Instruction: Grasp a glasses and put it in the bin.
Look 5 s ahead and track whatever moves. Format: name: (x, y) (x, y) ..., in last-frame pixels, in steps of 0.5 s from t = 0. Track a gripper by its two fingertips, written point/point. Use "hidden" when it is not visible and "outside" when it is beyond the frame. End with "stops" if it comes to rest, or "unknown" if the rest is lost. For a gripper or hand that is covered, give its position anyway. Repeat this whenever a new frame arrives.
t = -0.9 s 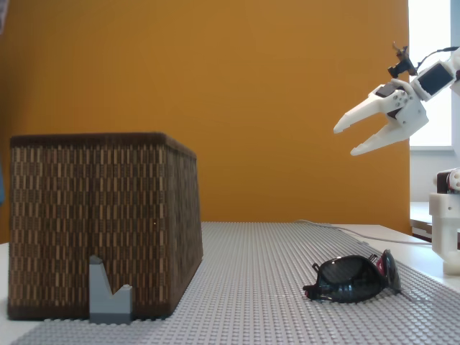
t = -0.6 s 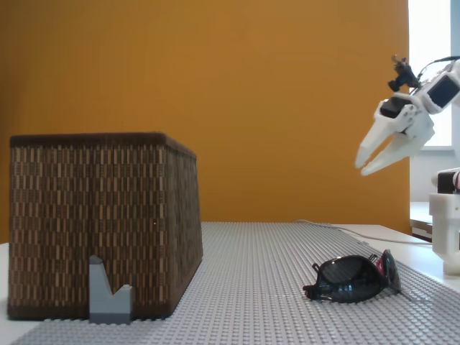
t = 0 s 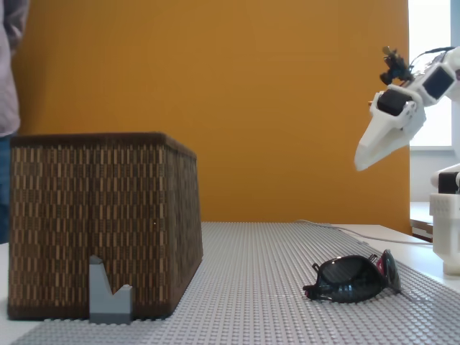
black sunglasses: (354, 277) (354, 277) (354, 277) (354, 277) (354, 277) (337, 273) (281, 244) (256, 134) (225, 73) hidden hidden
white robot gripper: (357, 167)/(359, 170) (367, 198)/(368, 197) (385, 223)/(375, 220) (407, 234)/(386, 230) (407, 254)/(383, 251) (384, 267)/(371, 262) (309, 222)/(301, 215) (277, 108)/(283, 109) (245, 32)/(254, 43) (203, 44)/(209, 67) (178, 43)/(180, 77)

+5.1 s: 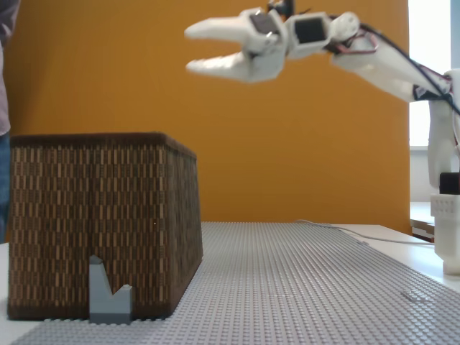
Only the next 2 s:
white robot gripper: (185, 33)/(187, 67) (281, 48)/(282, 73) (327, 65)/(333, 83) (340, 77)/(353, 101) (352, 90)/(372, 118)

